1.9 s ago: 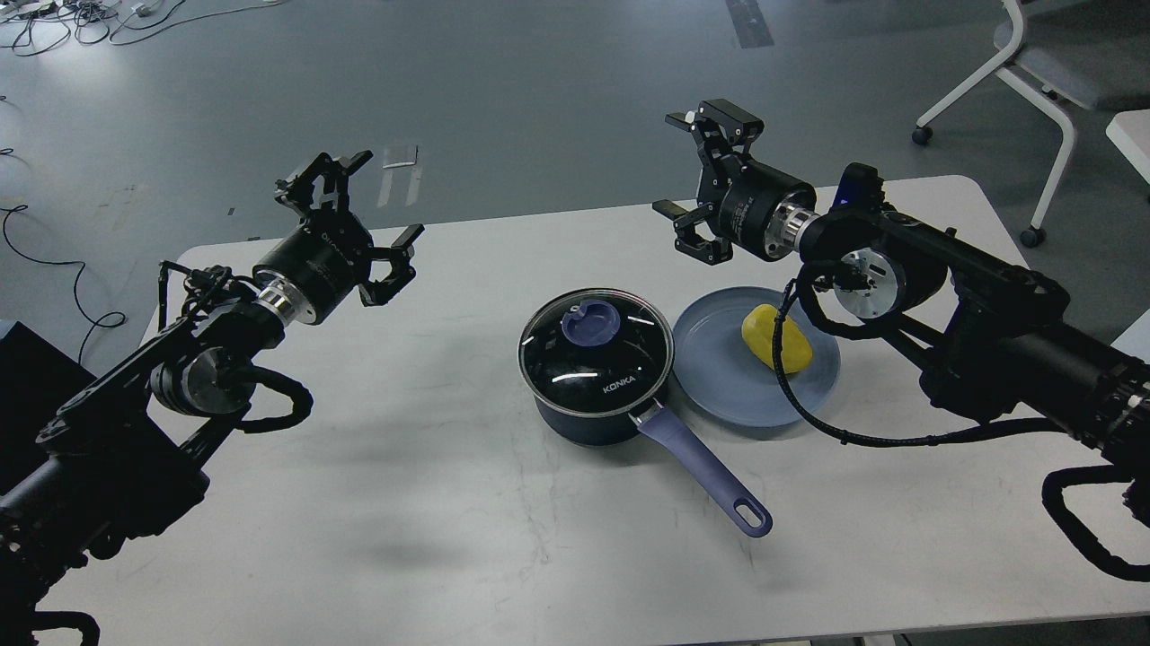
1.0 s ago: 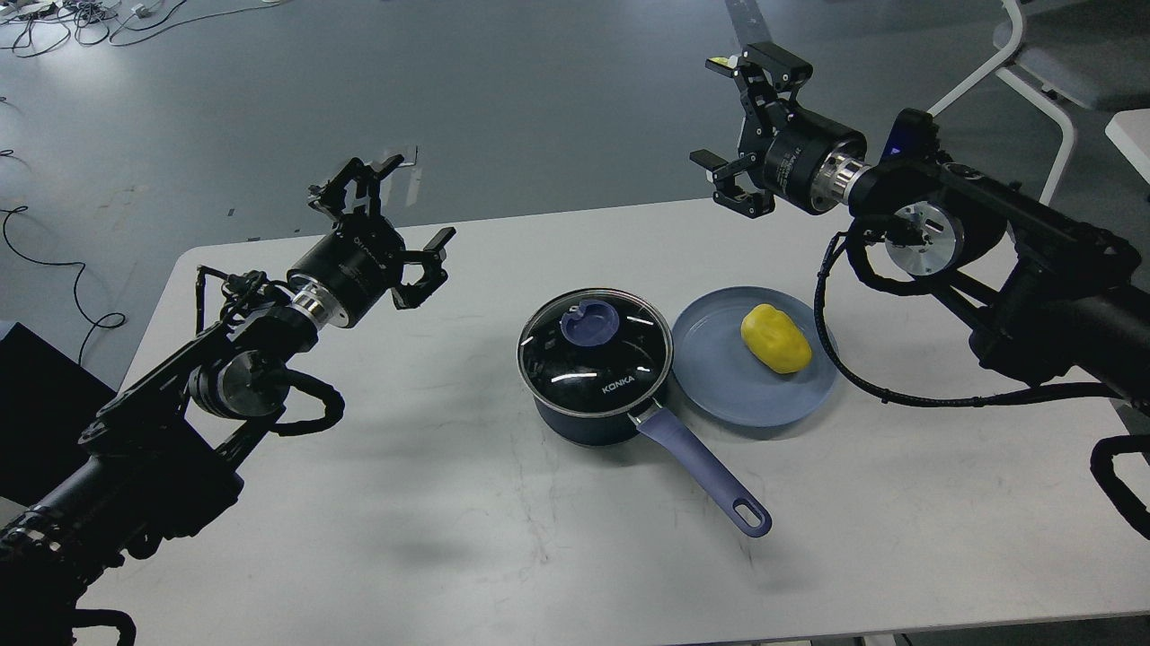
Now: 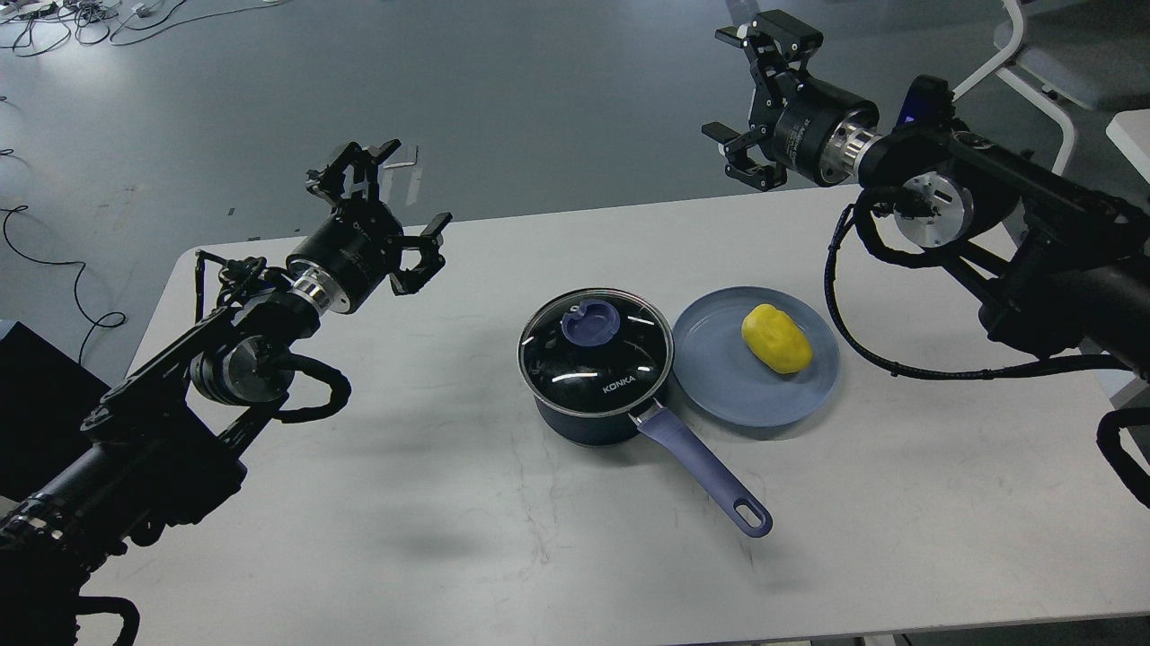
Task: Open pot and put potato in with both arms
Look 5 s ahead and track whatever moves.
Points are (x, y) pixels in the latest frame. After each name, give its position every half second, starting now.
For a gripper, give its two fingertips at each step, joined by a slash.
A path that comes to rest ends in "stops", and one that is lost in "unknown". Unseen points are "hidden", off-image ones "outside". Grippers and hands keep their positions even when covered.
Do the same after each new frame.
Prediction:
glass lid with blue knob: (595, 350) (595, 350) (595, 350) (595, 350) (595, 350) (595, 350) (595, 350) (595, 350) (598, 350) (585, 331) (568, 306)
robot's left gripper: (394, 142)/(445, 207) (393, 123)/(439, 191) (482, 61)/(439, 90) (588, 245)/(531, 196) (653, 298)/(601, 240) (644, 328)/(592, 273) (634, 347)/(585, 296) (635, 351)/(590, 304) (633, 346)/(600, 311) (623, 338)/(603, 318) (633, 332)/(615, 313)
robot's right gripper: (715, 32)/(701, 121) (718, 32)/(703, 121) (774, 48)/(752, 134) (807, 79)/(779, 160) (813, 112)/(787, 189) (820, 117)/(795, 194) stops

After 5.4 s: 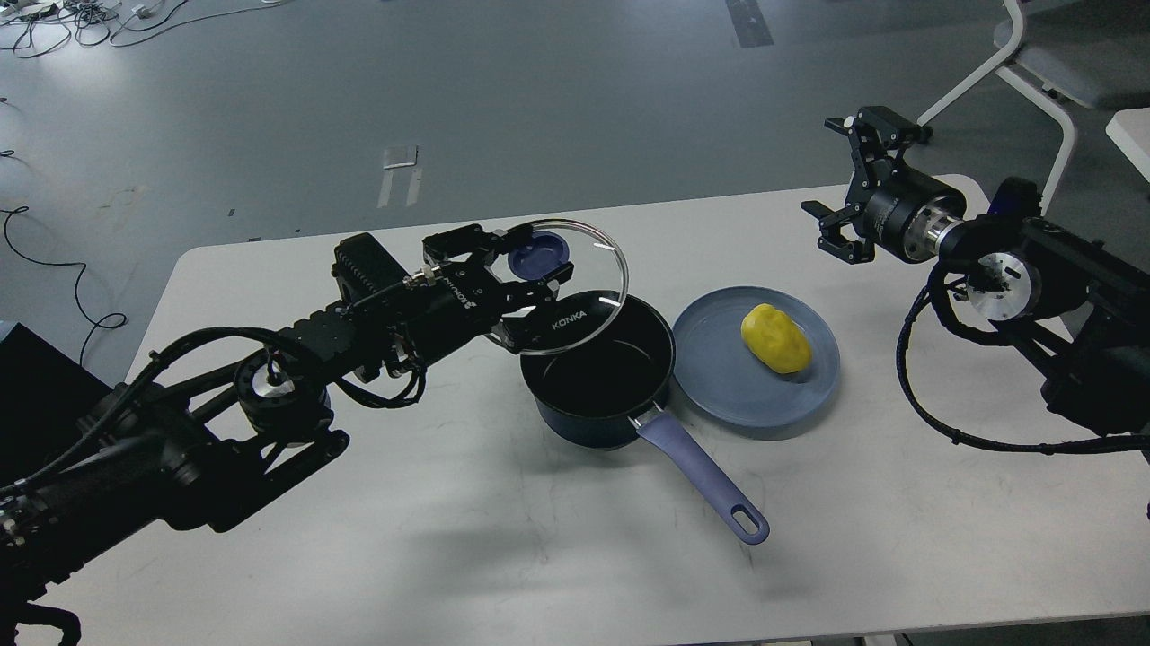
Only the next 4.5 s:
glass lid with blue knob: (555, 287) (468, 320) (399, 380) (378, 406) stops
yellow potato: (776, 339) (776, 339) (776, 339) (776, 339) (776, 339) (776, 339) (777, 337) (776, 336) (726, 287) (639, 300)
robot's left gripper: (577, 270)/(557, 251) (443, 293)/(423, 275) (383, 360)/(362, 347) (407, 403)/(352, 372) (404, 335)/(347, 320) (267, 76)/(265, 141) (329, 35)/(365, 121) (353, 37)/(390, 123) (343, 54)/(380, 136) (350, 63)/(385, 145)
robot's right gripper: (826, 121)/(802, 198) (826, 123)/(802, 199) (822, 125)/(799, 201) (812, 135)/(794, 211) (797, 135)/(787, 209) (747, 253)/(800, 236) (763, 319)/(810, 292) (742, 346)/(773, 327) (723, 319)/(735, 310) (565, 346)/(592, 303)

